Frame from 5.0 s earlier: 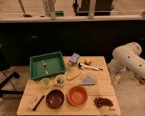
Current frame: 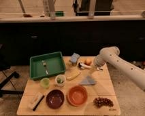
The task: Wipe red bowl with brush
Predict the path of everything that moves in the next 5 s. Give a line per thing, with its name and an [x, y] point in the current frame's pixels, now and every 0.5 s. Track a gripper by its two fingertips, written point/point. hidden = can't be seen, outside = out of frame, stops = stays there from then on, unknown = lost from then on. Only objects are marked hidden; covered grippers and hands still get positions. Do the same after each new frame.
robot's right gripper: [90, 73]/[94, 61] [88, 73]/[92, 61] [88, 72]/[92, 61] [88, 72]/[92, 62] [87, 73]/[91, 62] [88, 70]/[91, 62] [90, 67]/[91, 66] [89, 68]/[91, 64] [89, 71]/[94, 61] stops

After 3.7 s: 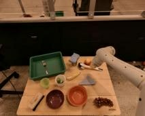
robot's right gripper: [90, 70]/[92, 63] [89, 71]/[94, 60] [90, 71]/[94, 60] [89, 71]/[94, 61] [90, 72]/[94, 62] [90, 72]/[94, 63] [90, 71]/[93, 65] [92, 69]/[92, 68] [92, 68]/[92, 68] [91, 68]/[92, 67] [90, 67]/[91, 66]

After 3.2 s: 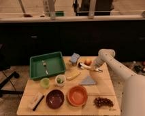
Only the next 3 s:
white dish brush with black bristles: [89, 67] [90, 67] [90, 67] [89, 66] [88, 64] [89, 64] [92, 64]
robot's right gripper: [91, 70]/[92, 66] [92, 68]/[92, 68] [92, 68]/[92, 68] [91, 67]/[91, 67] [90, 66]/[90, 65] [91, 66]/[91, 65] [94, 66]/[95, 66]

